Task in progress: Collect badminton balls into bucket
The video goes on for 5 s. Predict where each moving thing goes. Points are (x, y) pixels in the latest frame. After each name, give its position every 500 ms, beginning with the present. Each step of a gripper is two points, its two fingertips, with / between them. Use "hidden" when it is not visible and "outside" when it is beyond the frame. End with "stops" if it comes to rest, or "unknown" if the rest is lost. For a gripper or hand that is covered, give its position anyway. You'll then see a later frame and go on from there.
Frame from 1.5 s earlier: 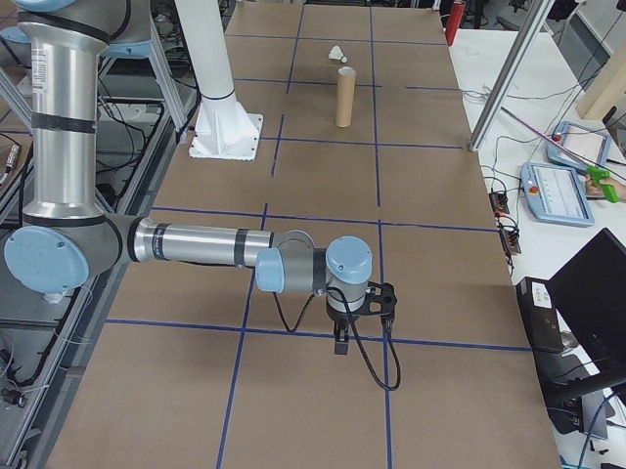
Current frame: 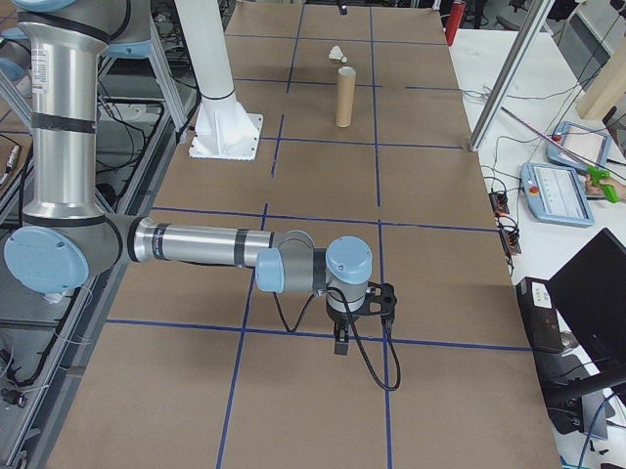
white shuttlecock: (336, 54) (336, 54) (336, 54) (336, 54) (336, 54) (336, 54) (336, 52) (334, 46) (334, 32) (335, 14) (337, 18)
right gripper: (341, 15)/(345, 14) (335, 23)/(341, 22) (330, 32)/(338, 30) (325, 40)/(335, 38) (329, 48)/(340, 45) (332, 53)/(343, 51) (335, 51)/(342, 53) (335, 44)/(339, 47) (336, 30)/(338, 33) (337, 13)/(339, 16) (339, 17)/(340, 20)

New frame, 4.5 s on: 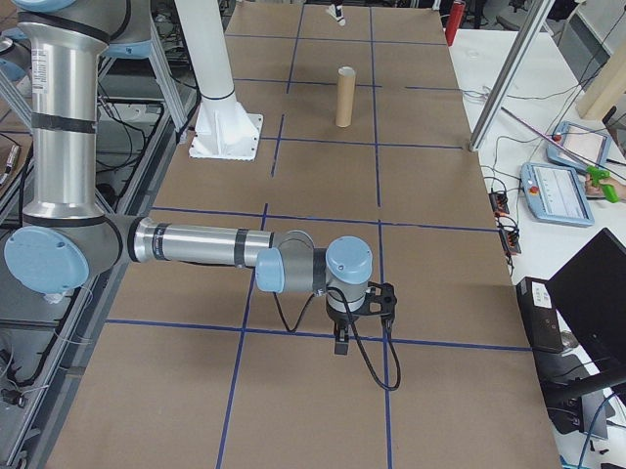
white shuttlecock: (335, 14) (337, 18) (339, 21) (343, 27) (357, 40) (352, 52) (350, 60) (349, 65) (348, 69) stops
right gripper: (337, 13)/(339, 16) (339, 17)/(340, 20) (340, 20)/(342, 25) (344, 26)/(345, 31) (356, 40)/(355, 45) (351, 51)/(349, 56) (350, 52)/(349, 57) (351, 48)/(350, 53) (353, 45)/(352, 50) (364, 38)/(364, 42) (374, 33)/(374, 37)

